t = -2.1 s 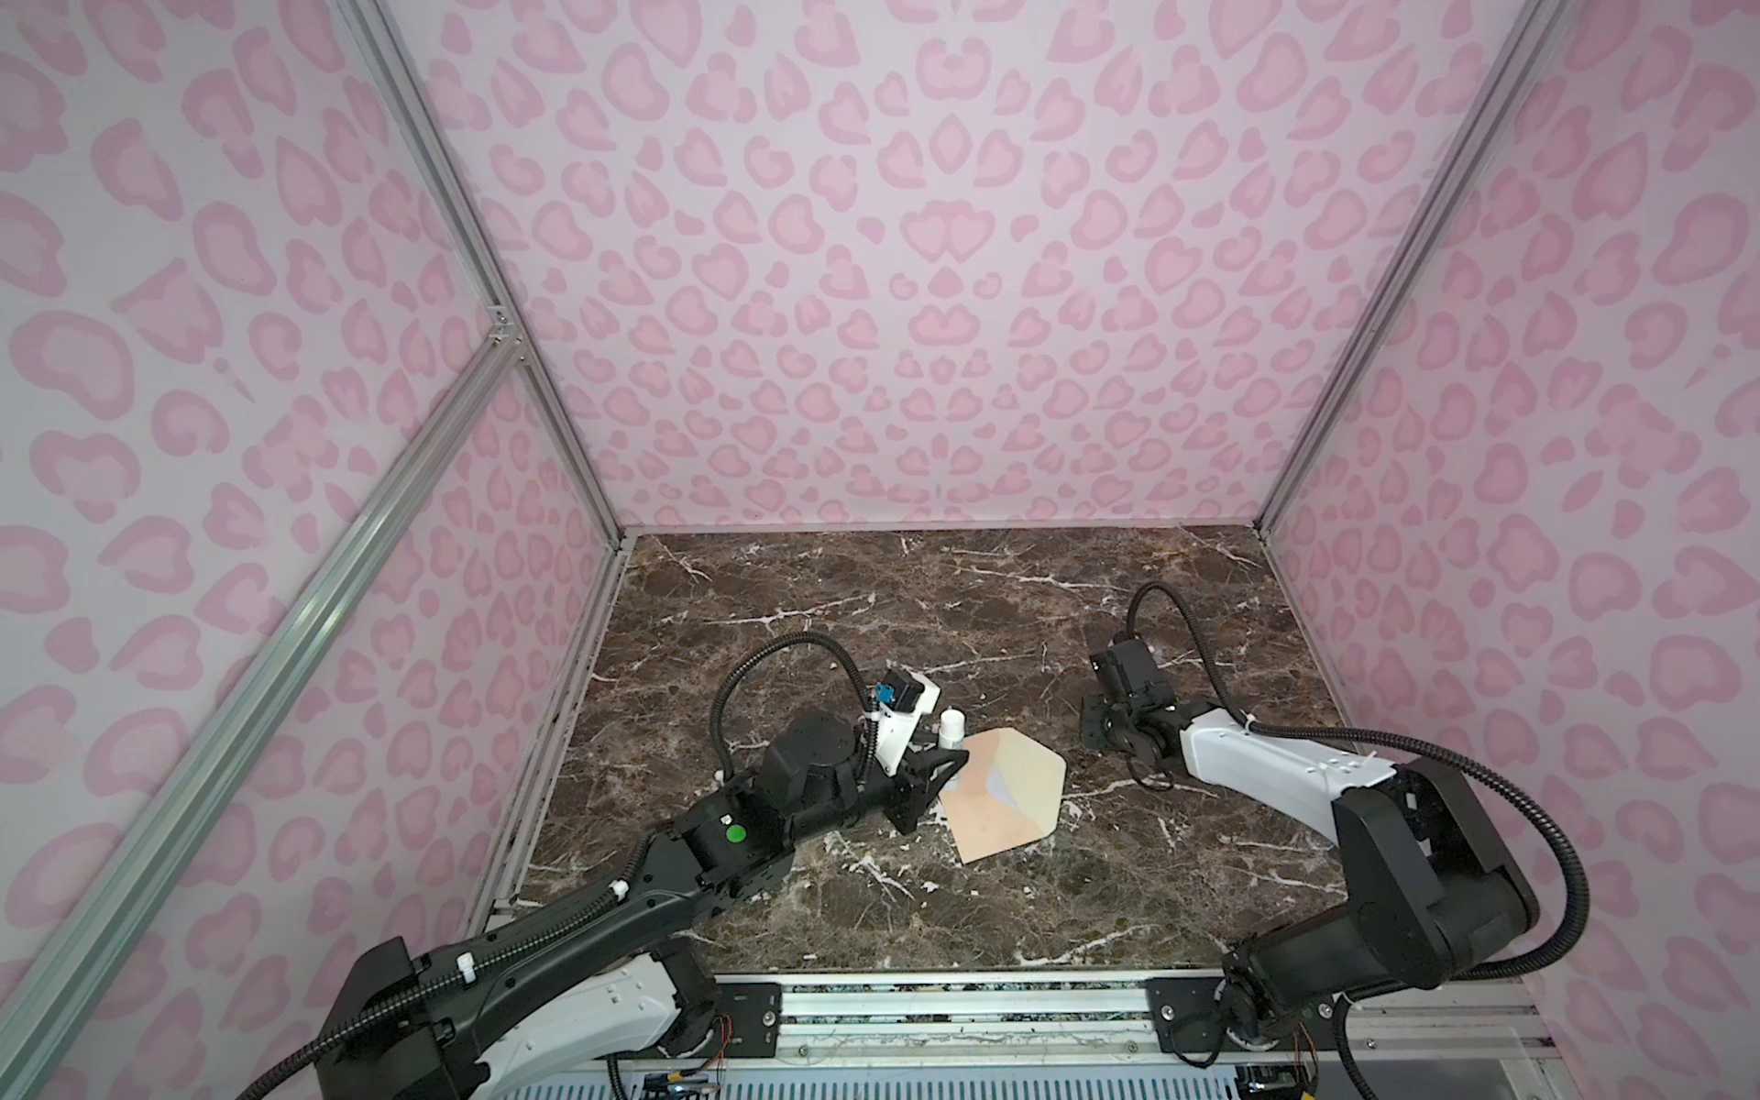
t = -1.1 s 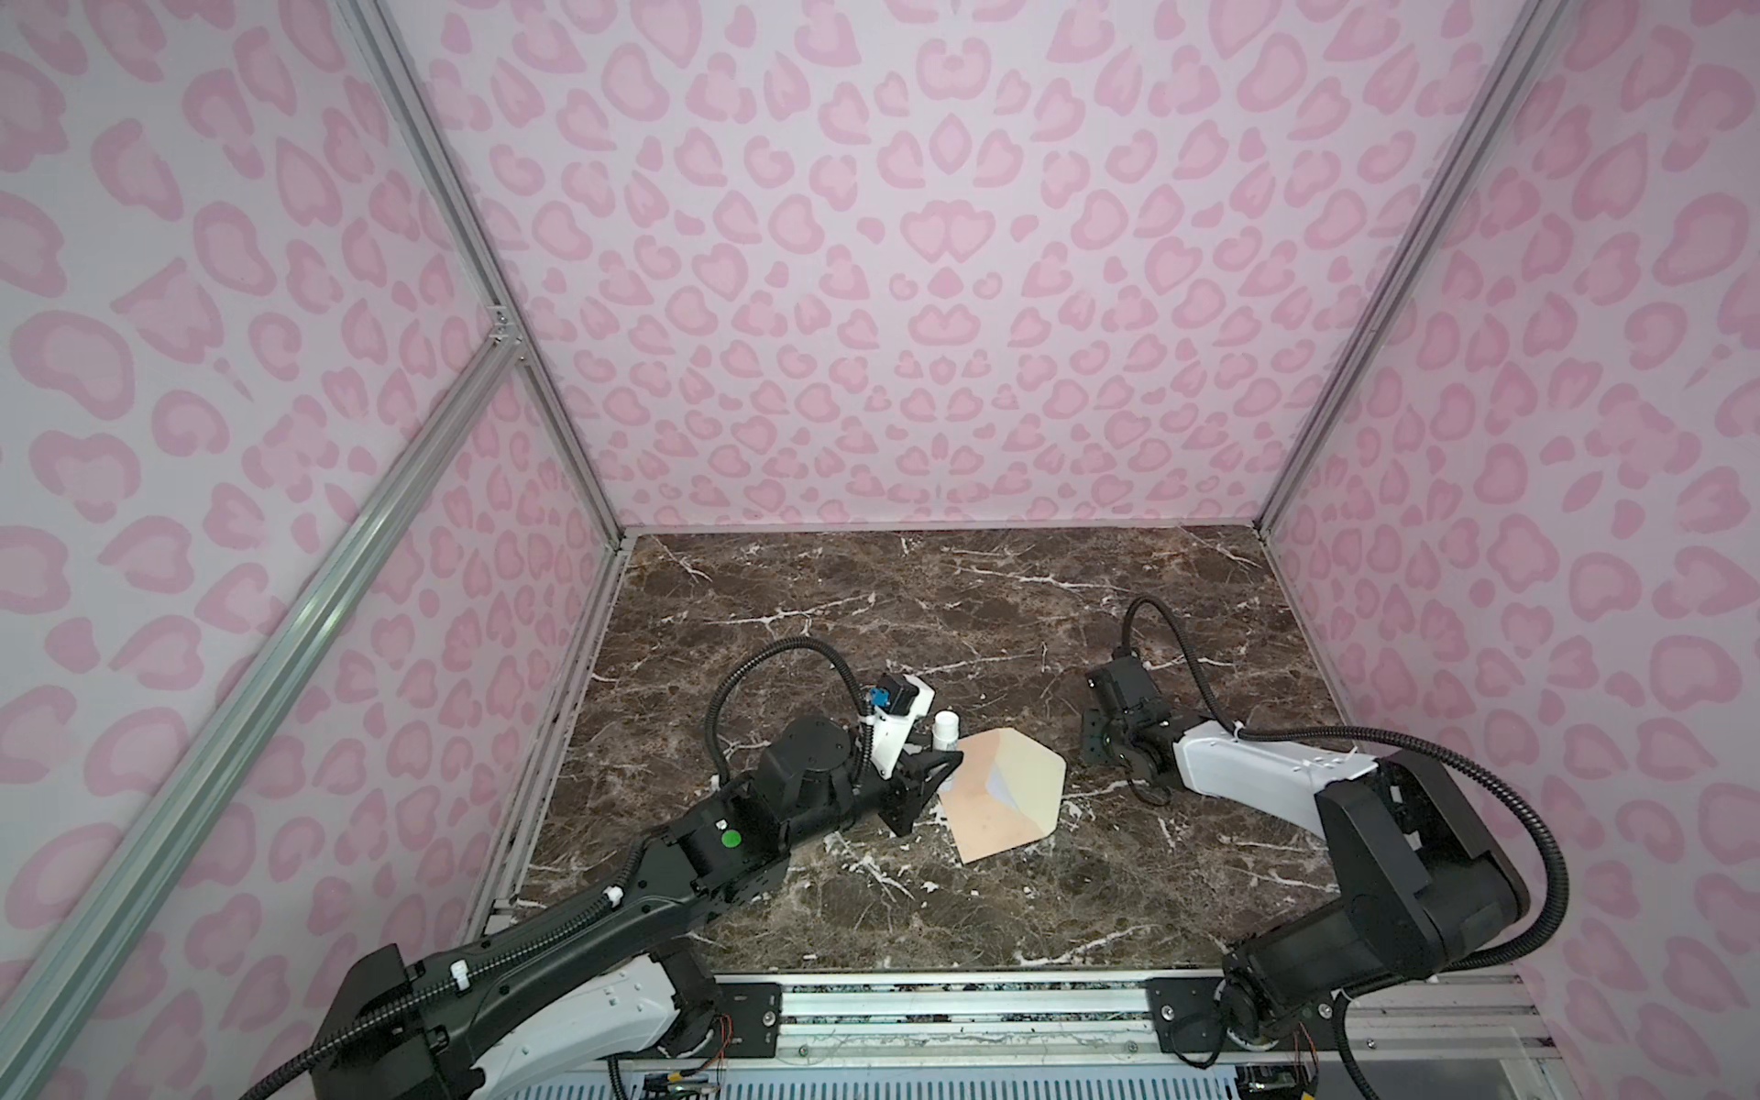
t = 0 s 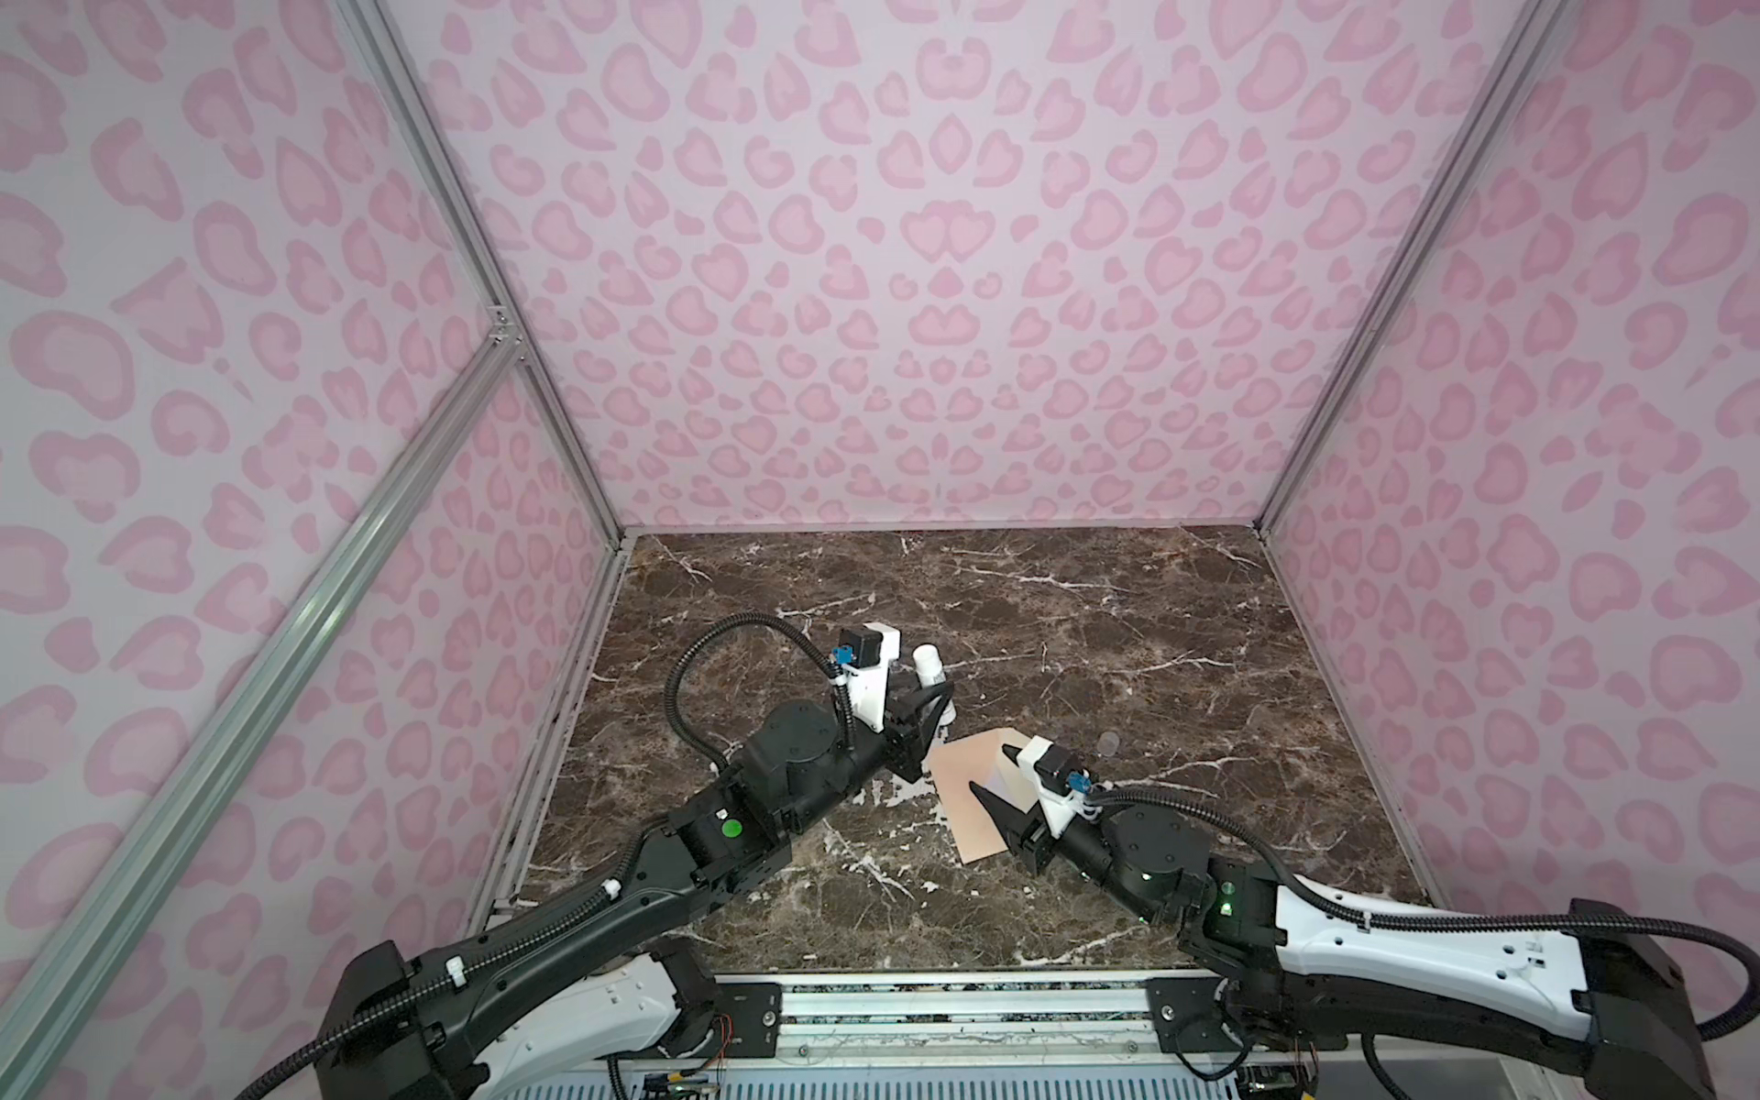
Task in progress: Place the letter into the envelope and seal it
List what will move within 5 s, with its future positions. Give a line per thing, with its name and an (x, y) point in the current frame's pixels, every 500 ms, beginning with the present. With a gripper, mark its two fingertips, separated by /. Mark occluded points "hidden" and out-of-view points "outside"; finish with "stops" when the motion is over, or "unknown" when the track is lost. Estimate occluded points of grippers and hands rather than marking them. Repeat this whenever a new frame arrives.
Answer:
white glue stick: (935, 685) (951, 679) (954, 679) (957, 682) (957, 681) (957, 695) (957, 729) (930, 691) (925, 665) stops
robot's left gripper: (935, 677)/(952, 685) (952, 672)/(968, 678) (956, 672)/(972, 679) (958, 674)/(974, 681) (960, 675)/(976, 682) (958, 687)/(970, 699) (968, 731)/(974, 747) (922, 672)/(936, 682) (932, 656)/(948, 661) stops
robot's right gripper: (972, 783)/(1002, 750) (953, 746)/(992, 717) (940, 719)/(970, 699) (946, 712)/(972, 696) (953, 708)/(970, 697) (939, 725)/(952, 713) (952, 768)/(957, 754) (962, 780)/(989, 743) (930, 739)/(970, 712) (935, 698)/(972, 679) (930, 694)/(951, 681)

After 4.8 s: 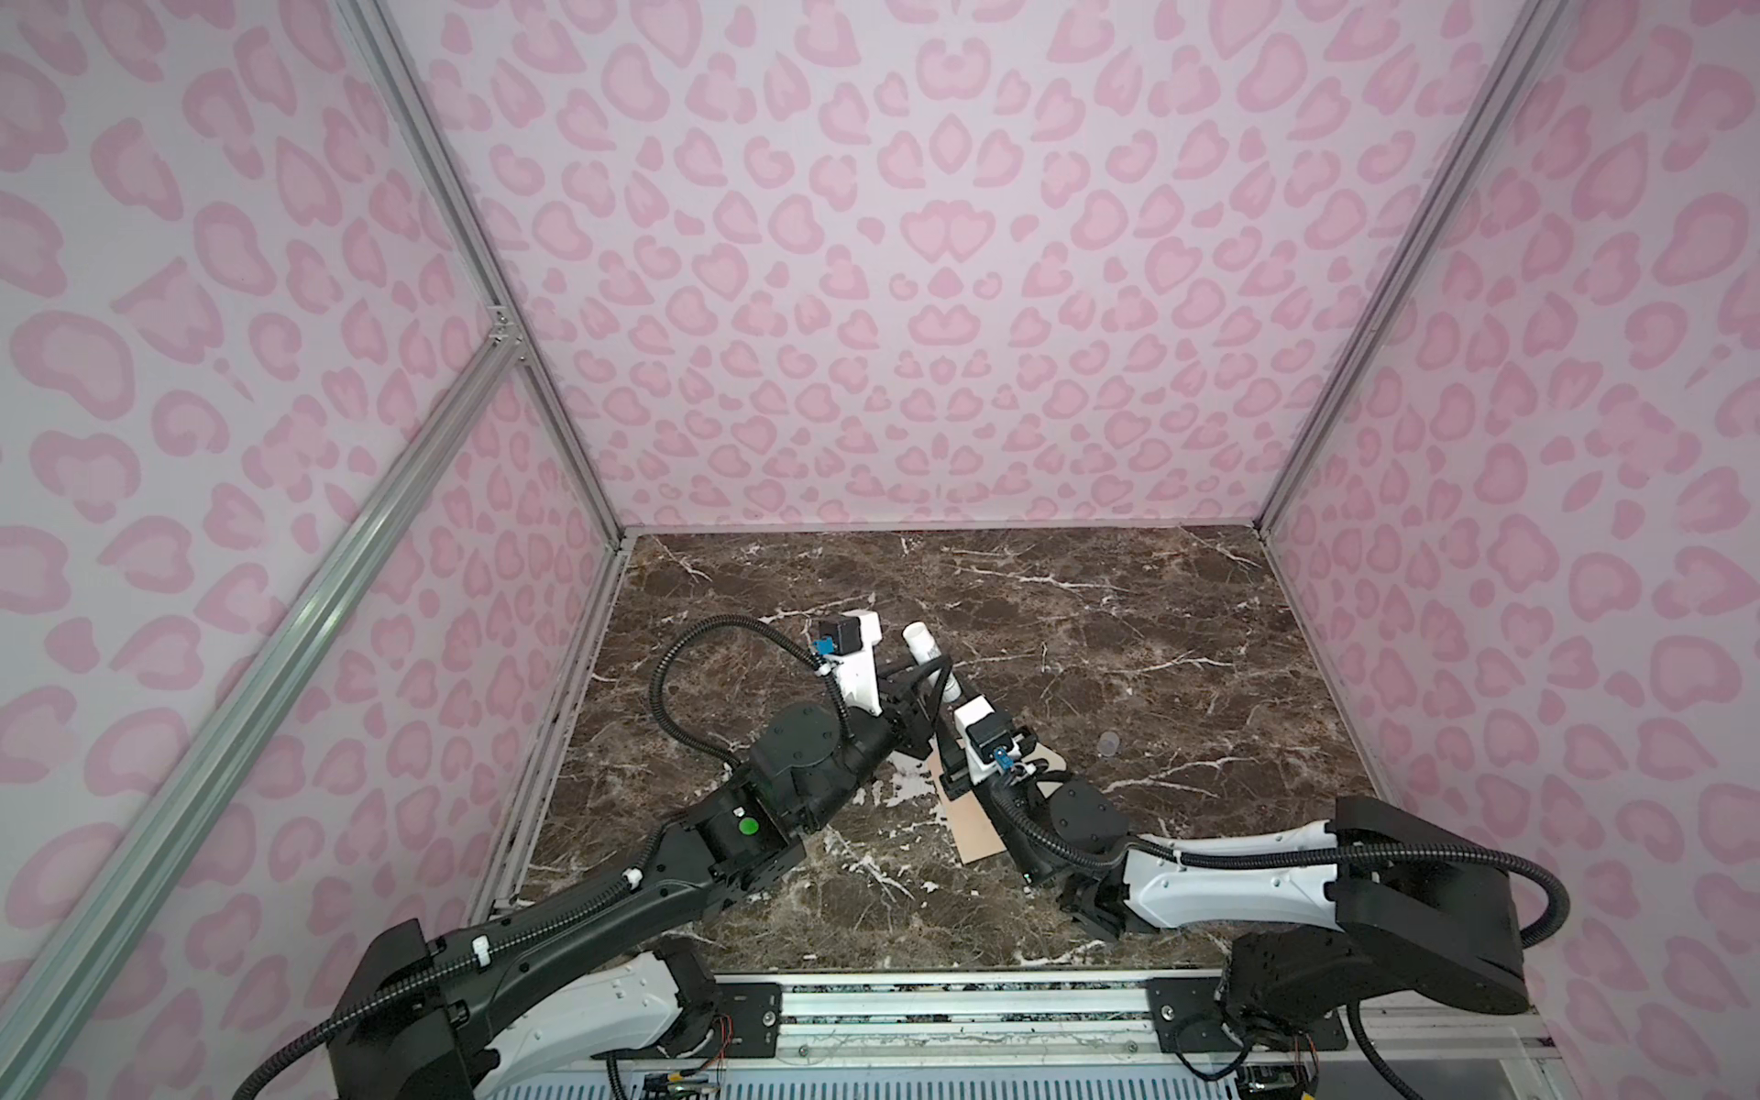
white glue stick: (932, 663) (932, 665) (936, 668) (949, 705) (955, 759) (928, 715) (920, 681) (923, 672) (927, 670) (937, 685) (952, 722)
robot's left gripper: (933, 655)/(950, 659) (933, 658)/(950, 662) (938, 659)/(955, 663) (959, 705)/(971, 717) (969, 767)/(975, 784) (931, 706)/(944, 716) (920, 667)/(937, 670) (922, 662)/(939, 665) (926, 664)/(942, 667) (939, 667)/(955, 671) (963, 718)/(971, 733)
robot's right gripper: (928, 695)/(956, 679) (928, 694)/(950, 681) (935, 692)/(951, 682) (946, 741)/(957, 727) (958, 805)/(962, 788) (951, 794)/(979, 752) (917, 739)/(954, 706) (924, 698)/(953, 679) (927, 695)/(942, 685) (937, 700)/(951, 689) (951, 753)/(959, 739)

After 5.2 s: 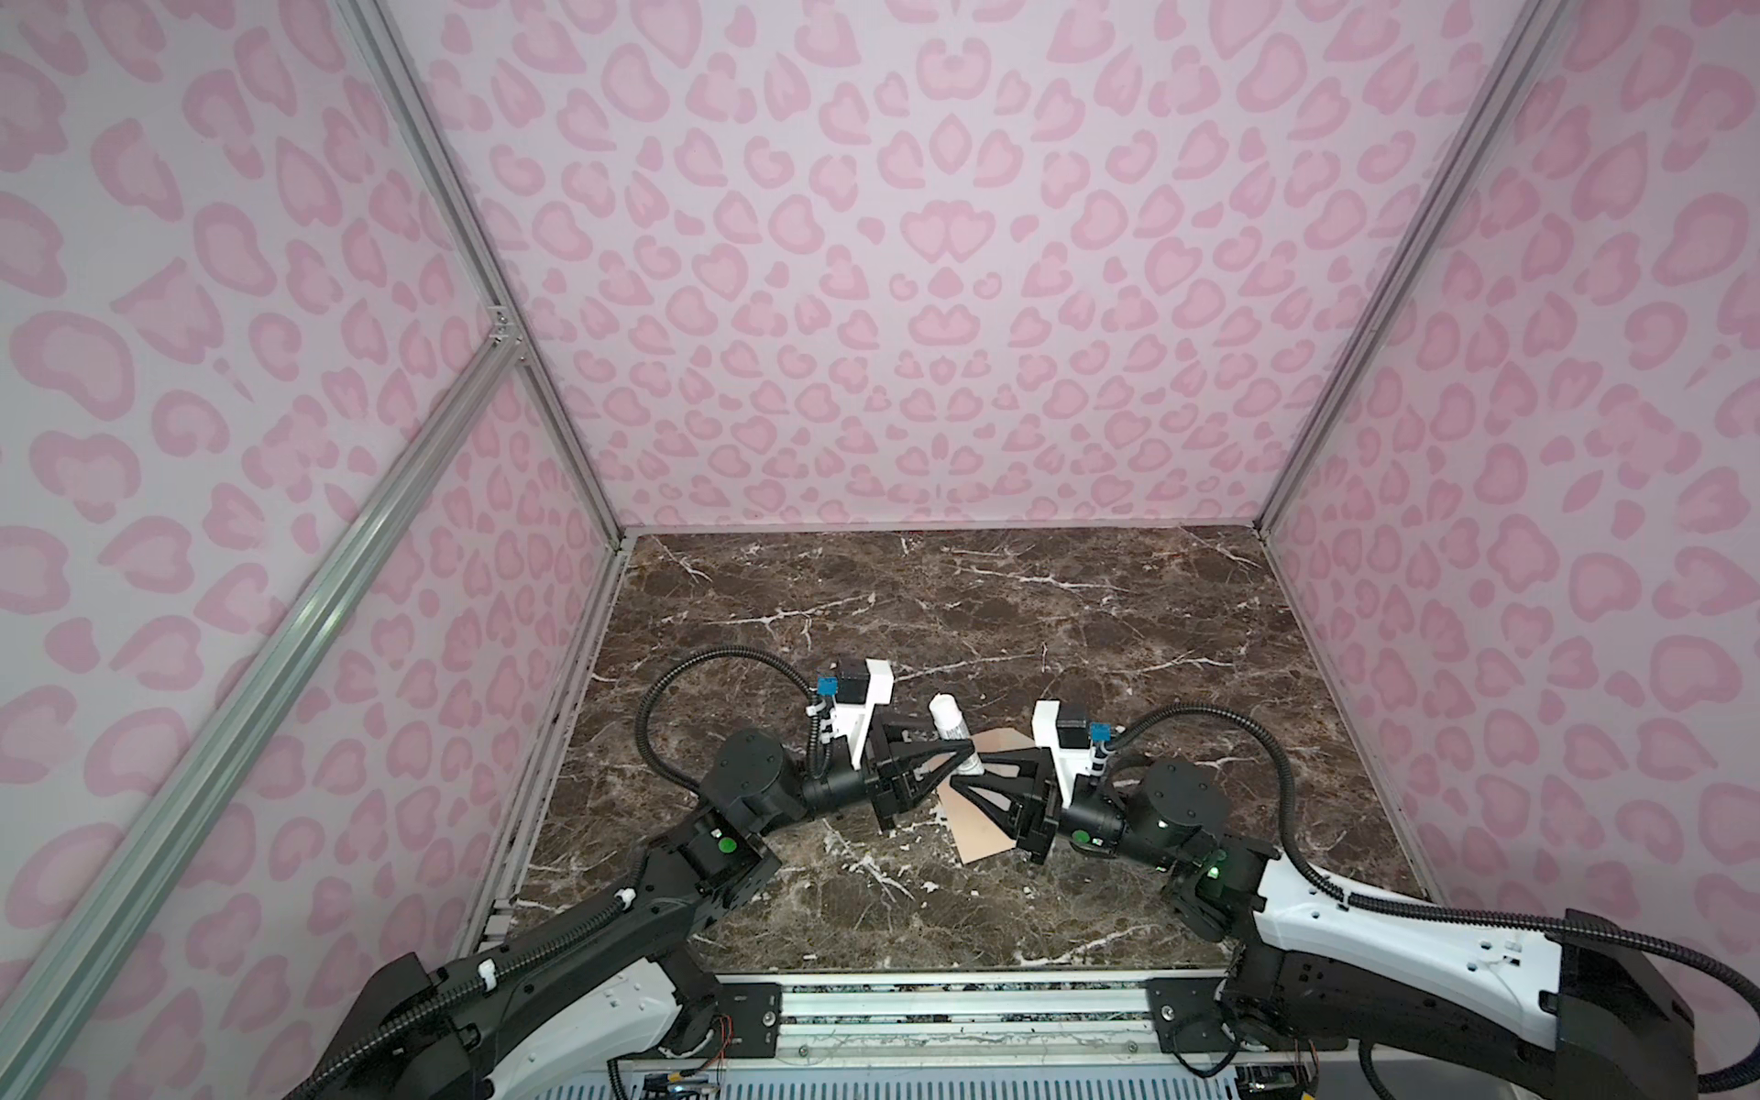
white glue stick: (957, 734) (946, 717) (929, 682) (934, 679) (937, 676) (935, 675) (934, 677) (936, 694) (938, 715) (929, 716) (913, 685)
robot's left gripper: (968, 736)/(974, 752) (962, 736)/(970, 750) (934, 674)/(950, 680) (935, 667)/(952, 669) (936, 668)/(953, 670) (937, 669)/(954, 672) (938, 670)/(955, 673) (943, 686)/(954, 696) (959, 729)/(965, 745) (931, 703)/(942, 715) (917, 675)/(931, 681)
robot's right gripper: (955, 771)/(960, 758) (966, 785)/(984, 748) (943, 773)/(972, 741) (939, 718)/(977, 692) (931, 708)/(960, 689) (934, 702)/(953, 689) (935, 702)/(952, 691) (931, 720)/(943, 706) (938, 767)/(940, 751) (933, 783)/(955, 740) (917, 746)/(952, 709)

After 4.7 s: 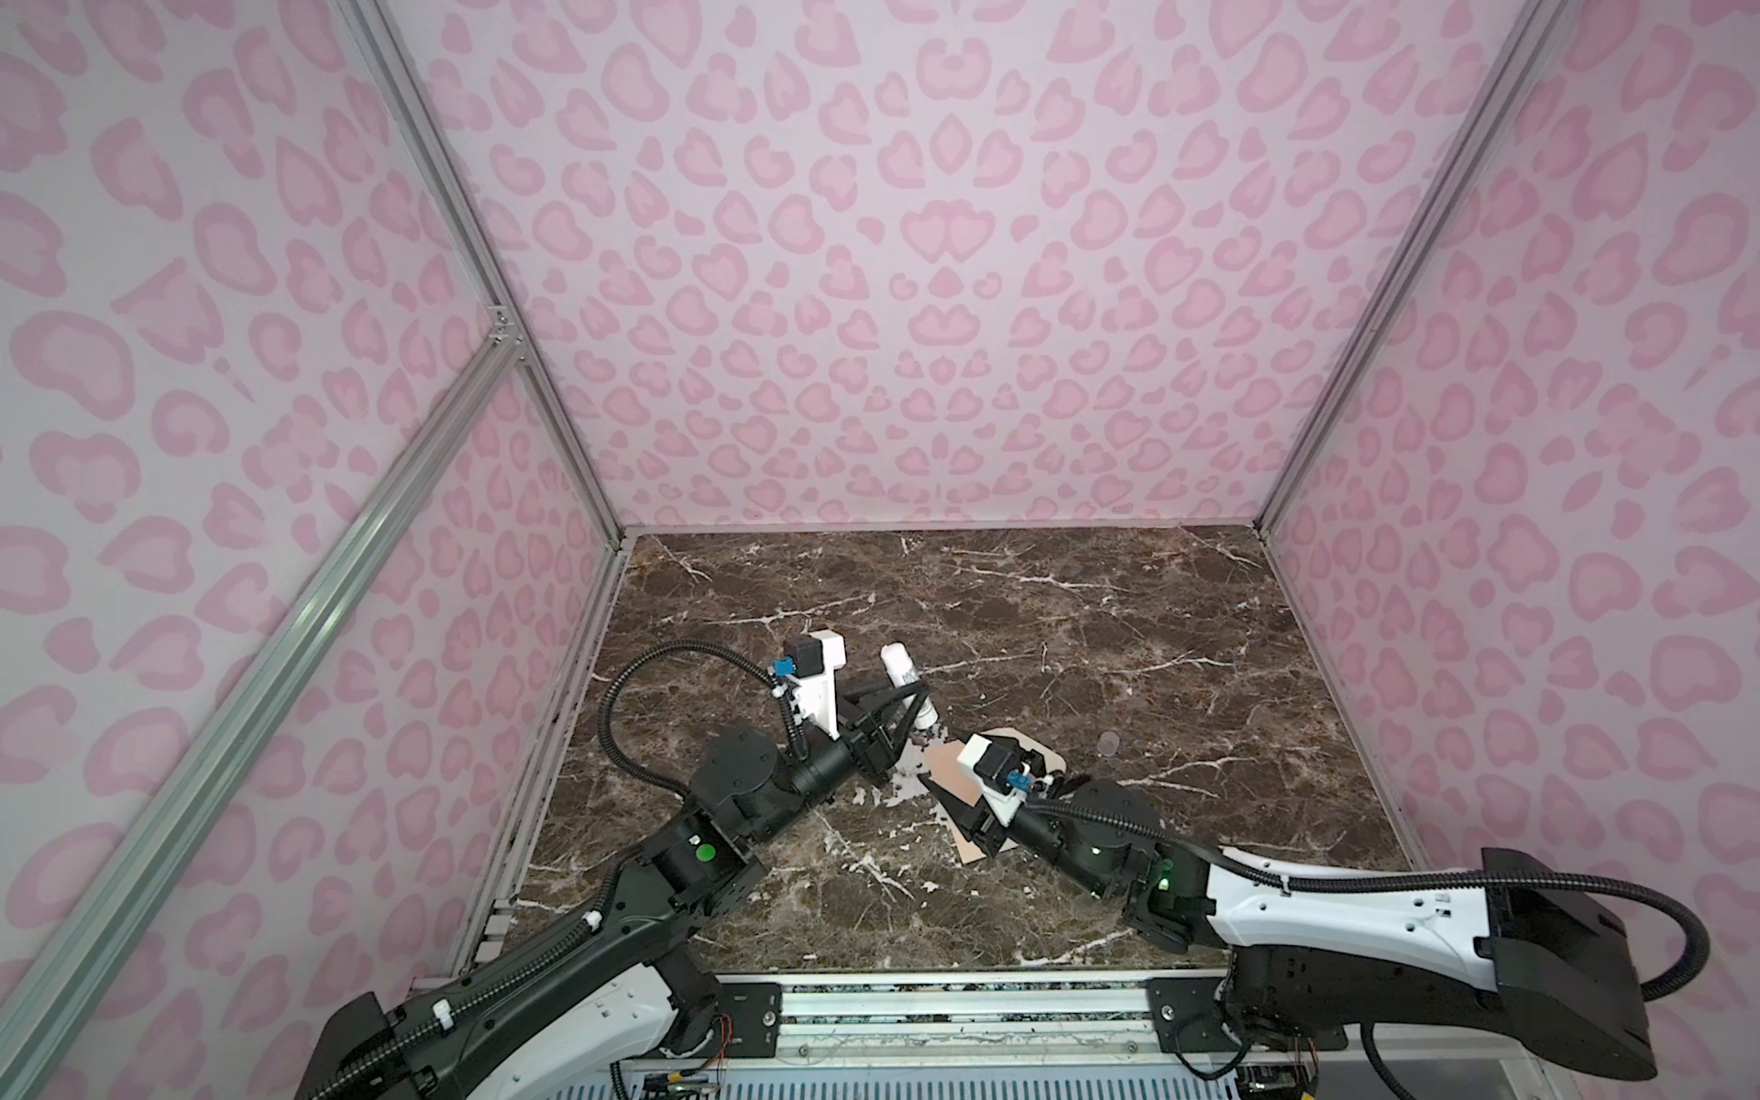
white glue stick: (910, 687) (916, 682) (918, 682) (921, 680) (928, 686) (934, 706) (929, 720) (925, 720) (940, 712) (955, 705) (962, 702)
robot's left gripper: (914, 679)/(928, 686) (918, 675)/(932, 680) (921, 674)/(935, 678) (922, 672)/(937, 676) (930, 676)/(944, 681) (943, 706)/(953, 715) (941, 727)/(951, 738) (926, 716)/(936, 718) (948, 710)/(955, 710) (964, 710)/(972, 709) (968, 702)/(975, 702)
robot's right gripper: (921, 774)/(951, 733) (914, 729)/(950, 697) (918, 710)/(939, 693) (921, 706)/(937, 693) (932, 709)/(946, 697) (943, 741)/(950, 727) (947, 755)/(959, 726) (953, 785)/(984, 739) (943, 756)/(979, 711) (936, 732)/(966, 698) (952, 706)/(964, 694)

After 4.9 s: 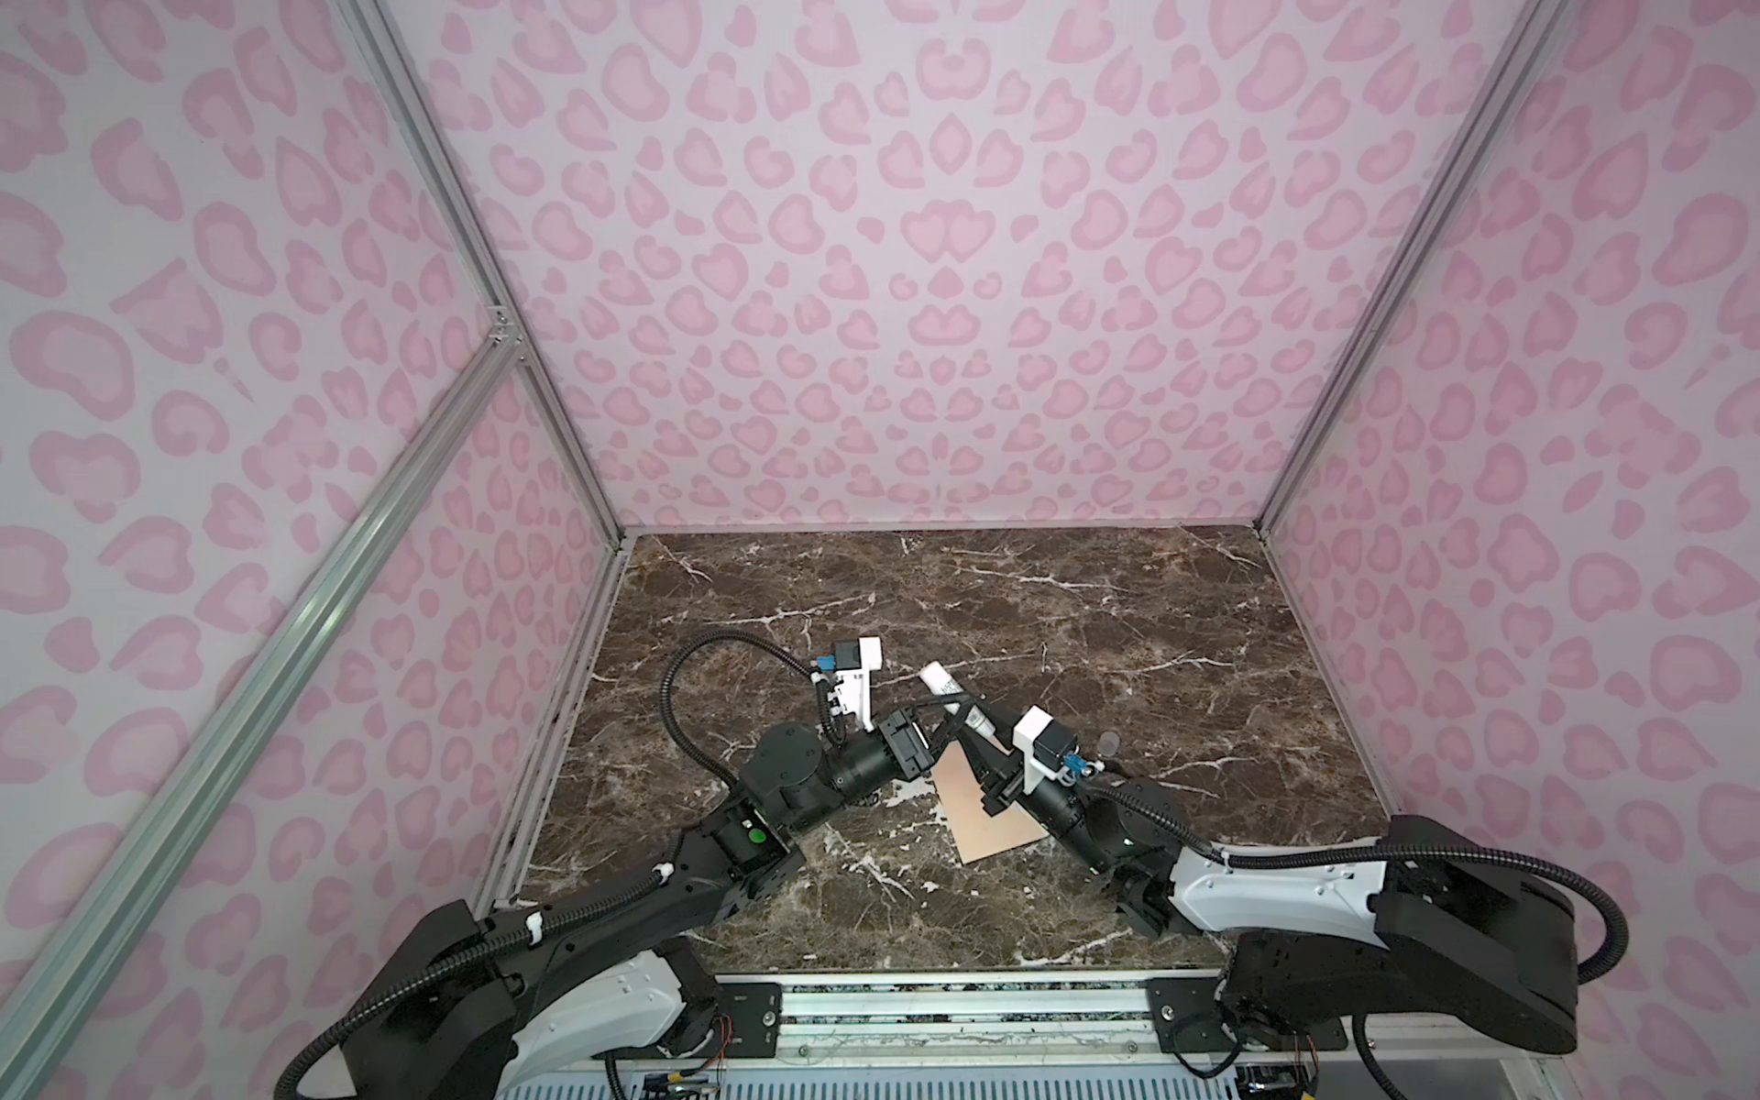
white glue stick: (957, 701) (983, 704) (1009, 706) (1010, 722) (999, 746) (986, 752) stops
robot's left gripper: (968, 704)/(974, 703) (964, 712)/(980, 714) (888, 728)/(924, 734) (918, 775)/(921, 775) (941, 764)/(942, 764) (946, 764)/(946, 764) stops
robot's right gripper: (951, 709)/(965, 695) (961, 695)/(974, 684) (1012, 693)/(1025, 684) (998, 741)/(1012, 735) (991, 771)/(1005, 766) (975, 785)/(989, 780) (971, 788)/(984, 783) (973, 784)/(986, 779) (980, 783)/(993, 777) stops

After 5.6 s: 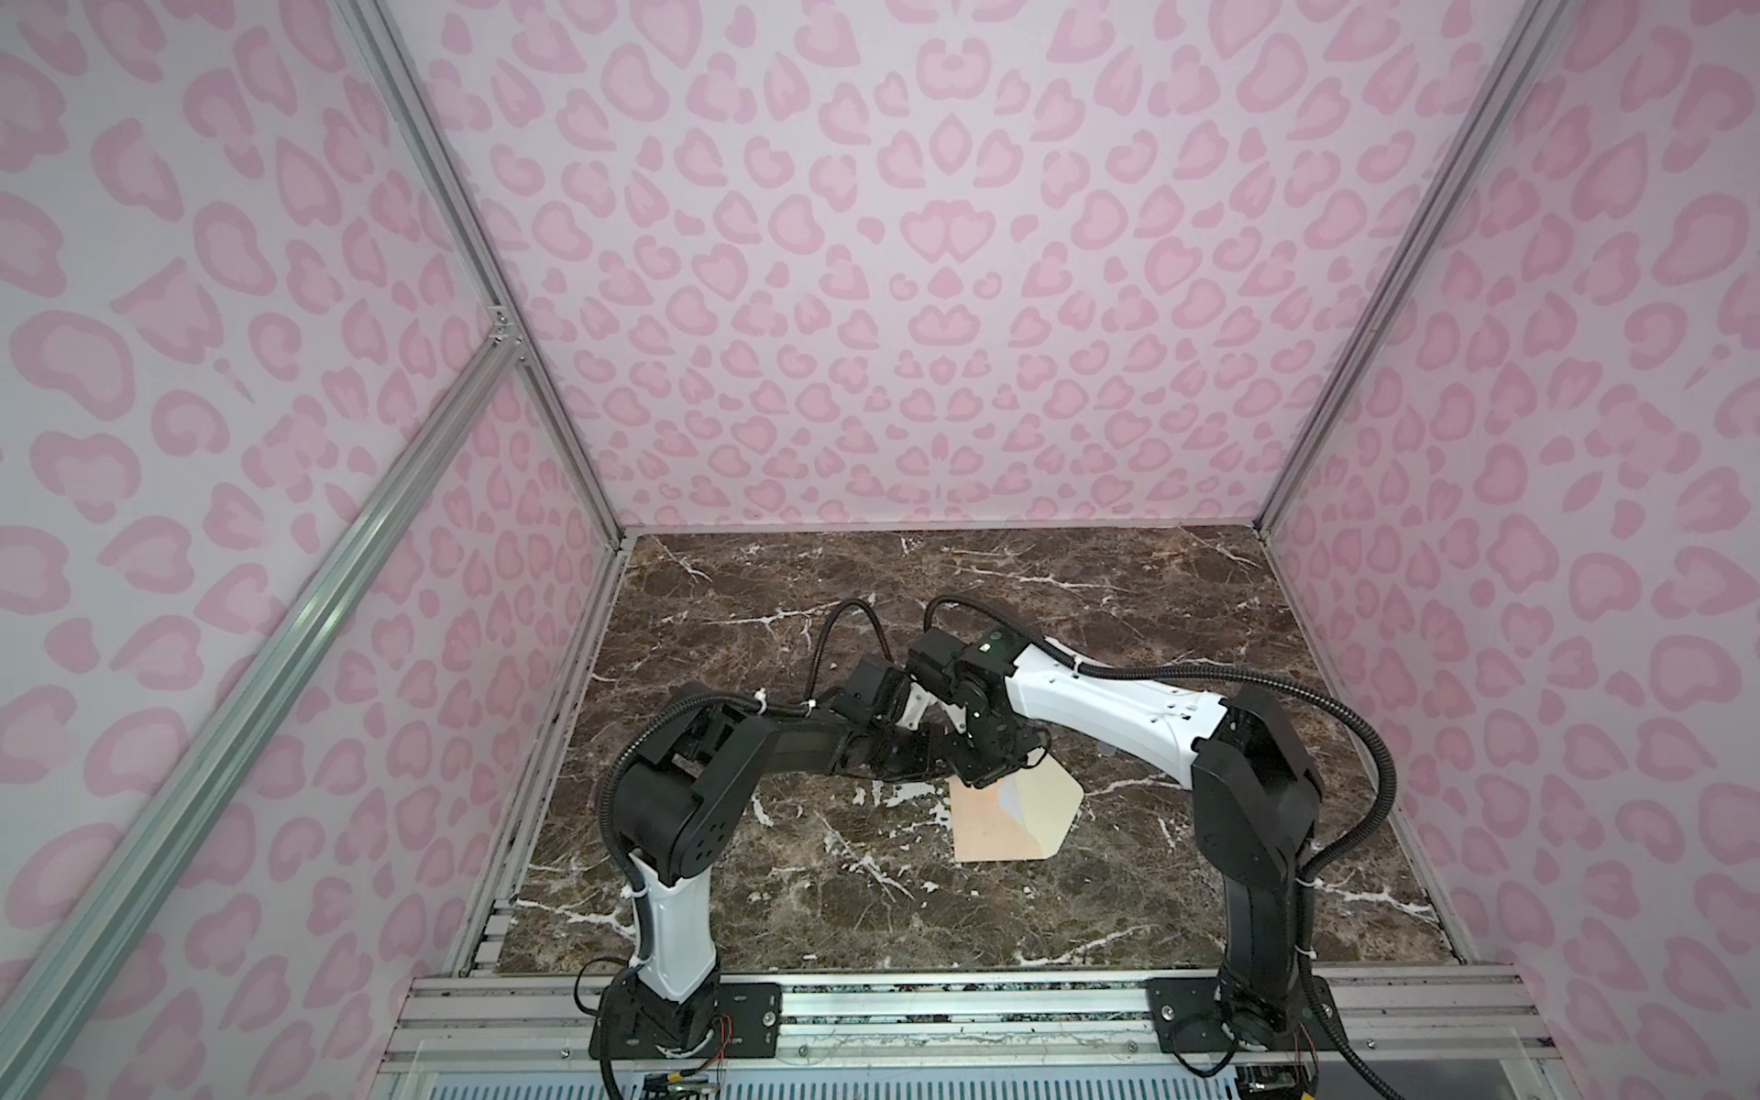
robot's right gripper: (983, 781)/(995, 774) (981, 794)/(993, 787) (985, 798)/(997, 790) (990, 804)/(1002, 796) (999, 823)/(1012, 815) (987, 810)/(999, 802) (989, 792)/(1001, 785) (990, 797)/(1003, 789) (994, 798)/(1005, 791) (997, 793)/(1008, 785) (1003, 783)/(1016, 776)

